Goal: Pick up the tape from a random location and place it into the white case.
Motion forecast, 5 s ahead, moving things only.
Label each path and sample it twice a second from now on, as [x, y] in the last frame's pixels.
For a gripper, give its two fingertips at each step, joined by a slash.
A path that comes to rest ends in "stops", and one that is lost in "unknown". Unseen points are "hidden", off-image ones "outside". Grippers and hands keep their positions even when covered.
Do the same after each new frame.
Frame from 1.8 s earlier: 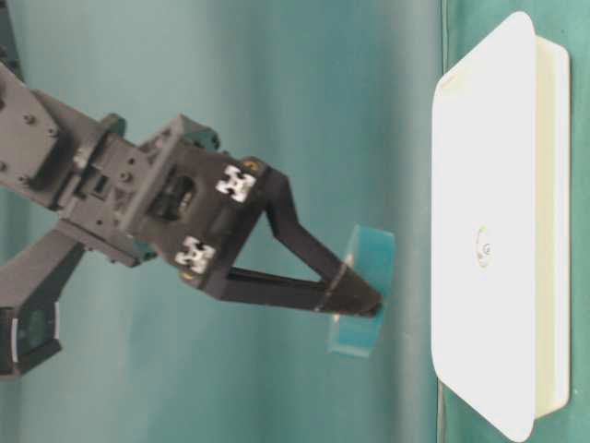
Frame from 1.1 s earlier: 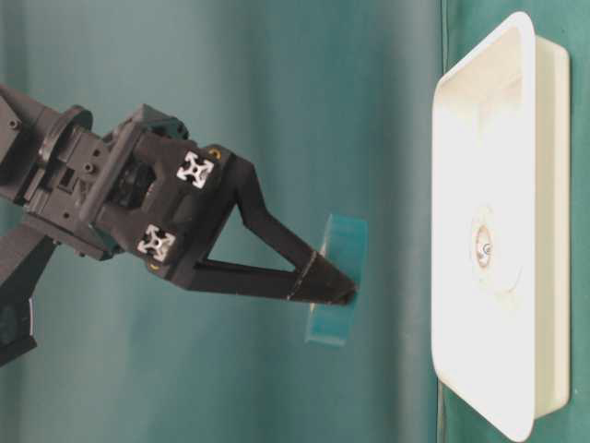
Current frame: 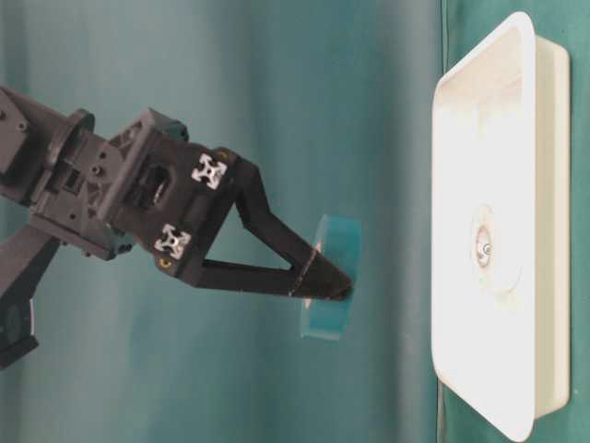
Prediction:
teal tape roll: [331, 277] [311, 246] [322, 198] [334, 149] [338, 132] [338, 132] [365, 131] [452, 138] [477, 142] [496, 140] [500, 139]
left gripper: [350, 290]/[345, 284] [324, 262]/[321, 256] [335, 213]/[332, 208] [347, 164]/[344, 159] [351, 146]/[348, 142] [351, 146]/[348, 142] [379, 145]/[376, 141] [470, 152]/[466, 148] [483, 155]/[478, 151] [424, 151]/[419, 149] [364, 152]/[362, 149]

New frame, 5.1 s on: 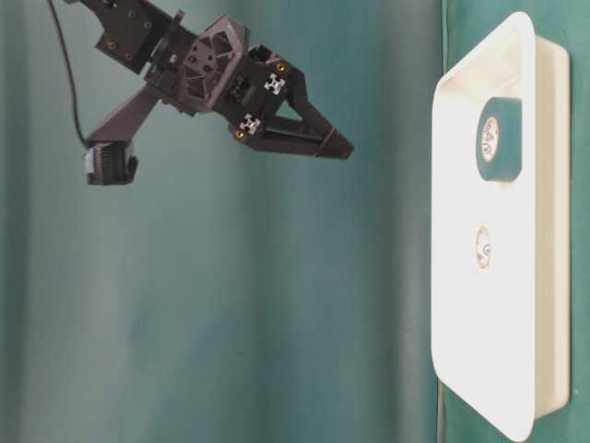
left gripper: [351, 152]/[349, 149] [373, 173]/[375, 163] [301, 90]/[322, 70] [235, 0]/[257, 11] outside outside outside outside outside outside outside
right gripper: outside outside outside outside outside outside outside outside [377, 331]/[354, 304] [343, 113]/[332, 115] [348, 38]/[341, 47]

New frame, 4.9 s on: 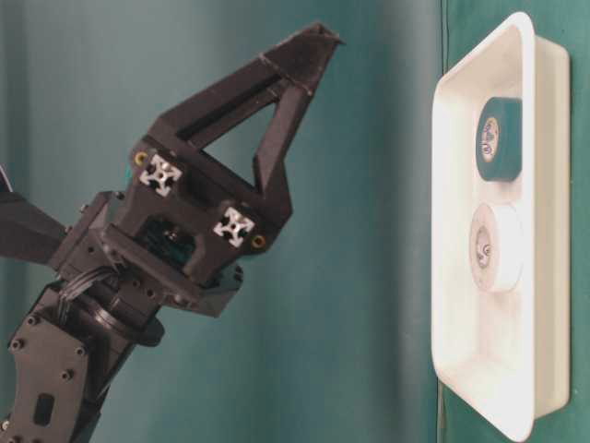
right gripper: [330, 31]/[324, 41] [404, 61]/[394, 67] [443, 106]/[428, 112] [440, 103]/[425, 109] [440, 100]/[425, 105] [436, 89]/[422, 95] outside outside outside outside outside

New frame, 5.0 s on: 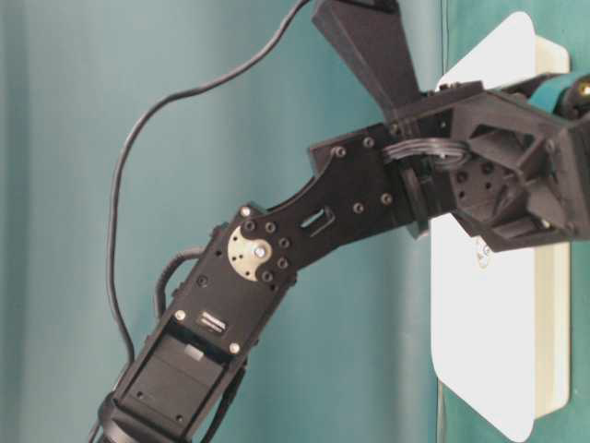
red tape roll: hidden hidden hidden [400, 106] [317, 104] [313, 102] [312, 103] [312, 104] [288, 176] [270, 346] [265, 386]
right gripper: outside outside outside [438, 96]/[425, 103] [347, 96]/[339, 103] [342, 92]/[334, 100] [342, 93]/[333, 101] [341, 95]/[333, 102] [314, 178]/[307, 177] [298, 369]/[290, 345] [291, 410]/[284, 382]

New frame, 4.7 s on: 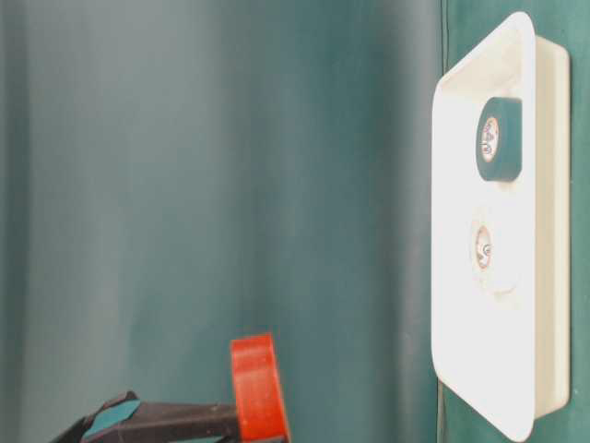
red tape roll: [263, 412] [266, 370] [270, 329] [293, 307] [293, 306] [335, 316] [378, 325] [420, 335] [472, 340] [483, 341] [507, 338]
right gripper: [291, 441]/[283, 410] [291, 390]/[285, 365] [290, 337]/[287, 320] [310, 298]/[305, 297] [311, 298]/[306, 297] [356, 308]/[351, 307] [401, 318]/[396, 316] [447, 328]/[440, 326] [501, 333]/[493, 330] [513, 333]/[505, 330] [519, 328]/[504, 324]

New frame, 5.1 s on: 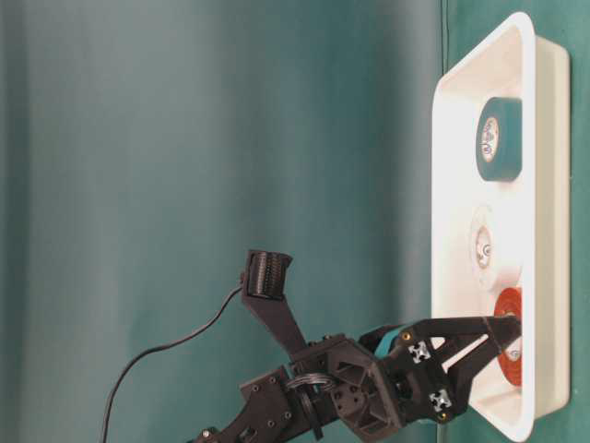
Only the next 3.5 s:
right gripper: [521, 327]/[504, 322] [467, 331]/[455, 328] [414, 336]/[406, 334] [378, 372]/[365, 355] [342, 409]/[325, 377] outside outside outside

